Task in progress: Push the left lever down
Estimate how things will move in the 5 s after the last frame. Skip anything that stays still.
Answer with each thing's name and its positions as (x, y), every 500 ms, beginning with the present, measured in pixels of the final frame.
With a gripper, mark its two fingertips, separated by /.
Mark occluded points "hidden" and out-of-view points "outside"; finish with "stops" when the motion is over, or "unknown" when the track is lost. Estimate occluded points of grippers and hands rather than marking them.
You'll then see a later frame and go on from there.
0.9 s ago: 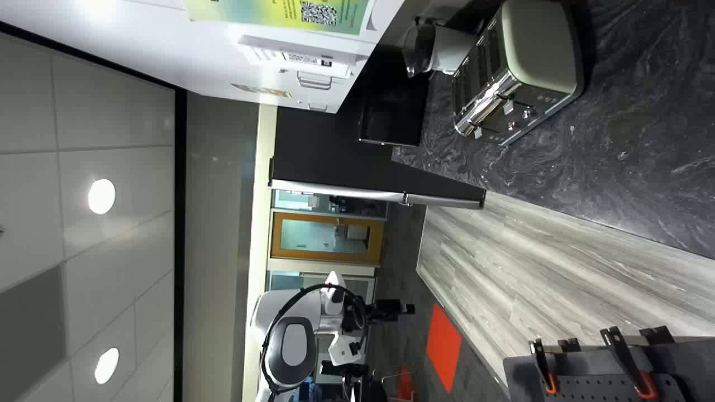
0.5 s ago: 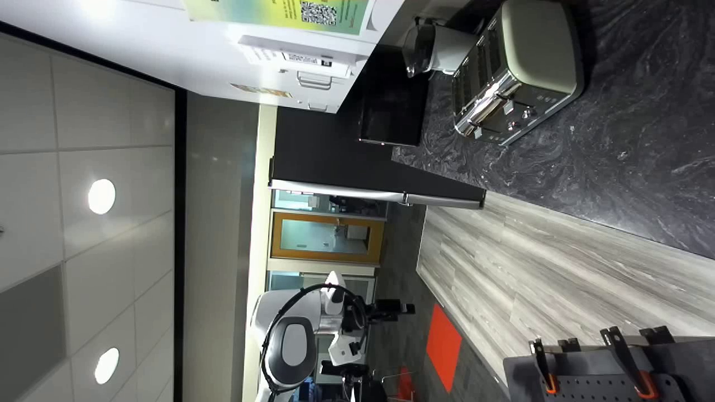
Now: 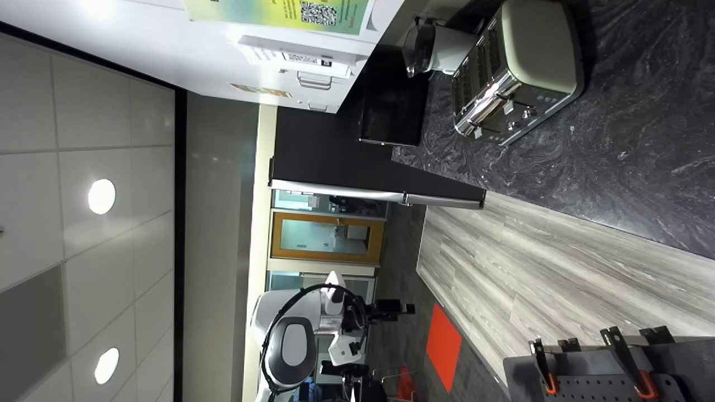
gripper: (412, 308)/(396, 316) (406, 273)/(391, 280) (413, 220)/(399, 229) (430, 190)/(418, 203) (431, 188)/(418, 200) (435, 160)/(421, 173) (450, 141)/(440, 152) (461, 146)/(459, 147) (466, 143)/(466, 144) (473, 136)/(472, 137) (481, 132)/(481, 132)

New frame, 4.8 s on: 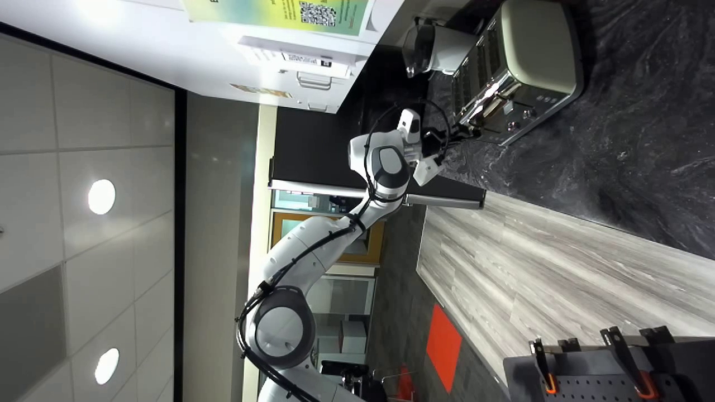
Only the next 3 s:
silver toaster lever: (481, 133) (492, 135) stops
gripper: (478, 133)/(477, 133) (487, 133)/(487, 133) (493, 134)/(493, 134) (496, 135)/(495, 135) (492, 133)/(492, 133) (467, 135)/(466, 135) (454, 144)/(444, 148)

